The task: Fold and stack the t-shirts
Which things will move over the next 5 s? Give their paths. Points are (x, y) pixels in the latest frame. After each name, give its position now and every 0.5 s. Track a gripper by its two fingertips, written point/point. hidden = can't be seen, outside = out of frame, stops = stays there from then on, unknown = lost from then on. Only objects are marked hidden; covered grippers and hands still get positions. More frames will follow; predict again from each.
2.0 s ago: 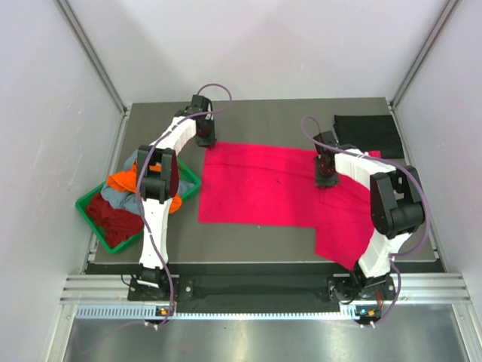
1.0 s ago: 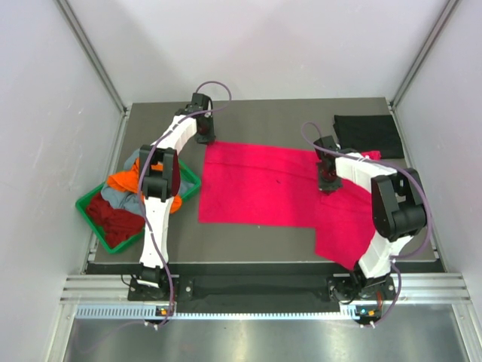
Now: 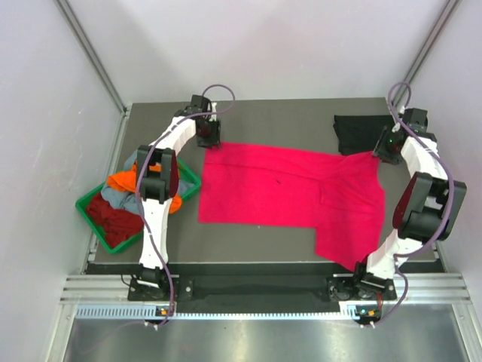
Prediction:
robot's left gripper: (212, 148)/(220, 148) (205, 146)/(214, 147) (207, 145)/(209, 146) (208, 144)/(208, 144) (207, 144)/(207, 144) (198, 140)/(203, 140) (215, 133)/(221, 135) (202, 184)/(210, 184) (191, 201)/(201, 199) (194, 222)/(203, 220) (196, 210)/(203, 204)
robot's right gripper: (373, 157)/(382, 160) (373, 156)/(382, 159) (373, 159)/(378, 161) (380, 160)/(380, 160) (380, 163)/(380, 163) (378, 156)/(390, 162) (367, 147)/(386, 159) (349, 160)/(372, 173) (353, 159)/(374, 175) (349, 163)/(369, 180) (350, 162)/(370, 178)

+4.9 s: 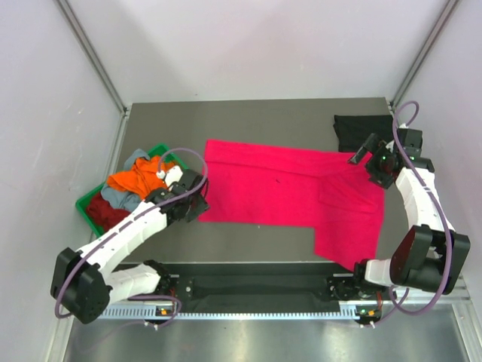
robot's left gripper: (197, 213)/(205, 208) (198, 216)/(201, 210) (199, 221)/(203, 214) (199, 223)/(203, 215) (202, 218)/(202, 218) (207, 214)/(207, 214) (210, 200)/(210, 200) (207, 191)/(207, 191) (206, 188)/(206, 188) (210, 189)/(210, 189) (211, 182)/(211, 182)
robot's right gripper: (350, 162)/(370, 178) (351, 162)/(371, 178) (352, 160)/(372, 177) (353, 161)/(373, 177) (354, 168)/(374, 185) (356, 210)/(374, 228) (356, 226)/(369, 240) (360, 225)/(373, 238) (367, 225)/(379, 238) (365, 233)/(369, 238) (367, 232)/(368, 233)

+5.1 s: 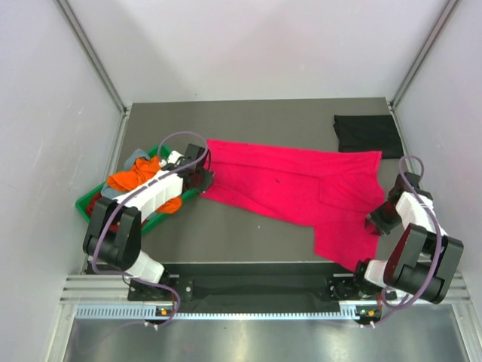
bright pink t-shirt: (303, 193) (303, 193) (303, 193) (303, 193) (303, 190) (304, 185) (303, 180) stops
robot's left gripper: (211, 183)/(211, 183) (214, 185)/(214, 185) (212, 184)/(212, 184) (210, 180)/(210, 180) (206, 177)/(206, 177) (203, 165)/(203, 165) (204, 168)/(204, 168) (203, 167)/(203, 167) (203, 168)/(203, 168) (205, 165)/(205, 165) (206, 163)/(206, 163)
robot's right gripper: (368, 228)/(372, 233) (368, 222)/(375, 231) (376, 225)/(381, 231) (378, 227)/(380, 229) (379, 225)/(379, 225) (381, 211)/(381, 211) (384, 195)/(384, 195) (381, 187)/(381, 187) stops

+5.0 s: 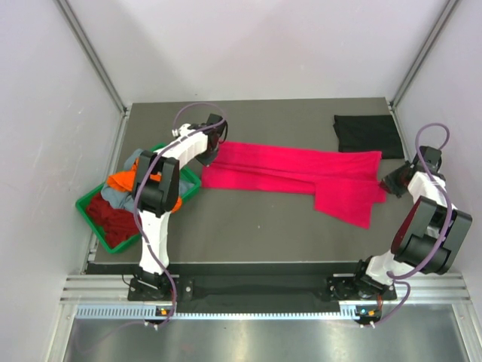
bright pink t-shirt: (302, 176) (302, 176) (302, 176) (302, 176) (302, 176) (302, 176) (302, 176) (302, 176) (303, 178) (308, 184) (310, 186)
robot's left gripper: (206, 163)/(206, 163) (200, 157)/(204, 153) (215, 160)/(220, 158) (220, 175)/(225, 174) (214, 181)/(219, 181) (214, 183)/(217, 183) (215, 183)/(215, 183) (216, 184)/(216, 184) (217, 185)/(217, 185) (222, 201)/(222, 201) (218, 213)/(222, 213)
robot's right gripper: (382, 186)/(382, 186) (385, 177)/(389, 184) (355, 179)/(362, 185) (346, 200)/(352, 207) (352, 191)/(358, 198) (371, 183)/(377, 191) (379, 191)/(385, 200) (375, 192)/(381, 202) (380, 201)/(380, 201) (390, 206)/(390, 206) (394, 213)/(394, 213)

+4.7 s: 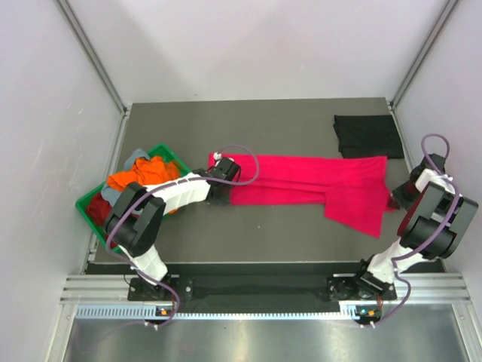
robot's left gripper: (221, 204)/(221, 204) (215, 208)/(221, 208) (208, 196)/(214, 196) (212, 199)/(217, 199) (209, 195)/(215, 194) (211, 196)/(214, 196) (213, 196)/(213, 196) (211, 201)/(211, 201) (204, 199)/(207, 199) (221, 183)/(224, 183) (225, 186)/(227, 185)
robot's right gripper: (392, 207)/(392, 207) (394, 217)/(394, 217) (393, 218)/(393, 218) (391, 216)/(391, 216) (391, 216)/(391, 216) (391, 216)/(391, 216) (391, 215)/(391, 215) (392, 214)/(392, 214) (390, 211)/(392, 214) (389, 193)/(394, 199) (322, 188)/(322, 188)

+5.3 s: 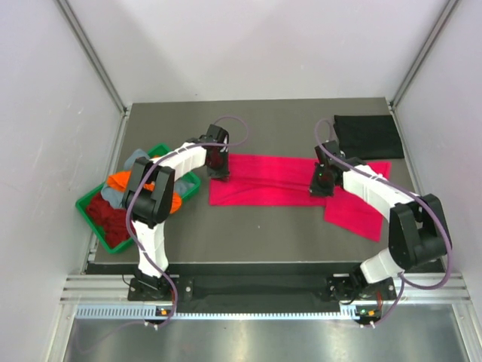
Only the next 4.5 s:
robot's left gripper: (225, 181)/(227, 180) (221, 176)/(223, 176) (218, 176)/(219, 176) (211, 173)/(217, 173) (212, 190)/(218, 190) (222, 187)/(228, 188) (223, 188)/(228, 188) (222, 187)/(227, 188) (217, 186)/(222, 187) (212, 183)/(218, 184)
robot's right gripper: (312, 194)/(312, 194) (316, 196)/(316, 196) (316, 193)/(316, 193) (313, 192)/(314, 192) (330, 187)/(336, 191) (356, 219)/(362, 227) (357, 226)/(363, 236) (359, 225)/(361, 229) (369, 210)/(369, 210) (363, 177)/(364, 177)

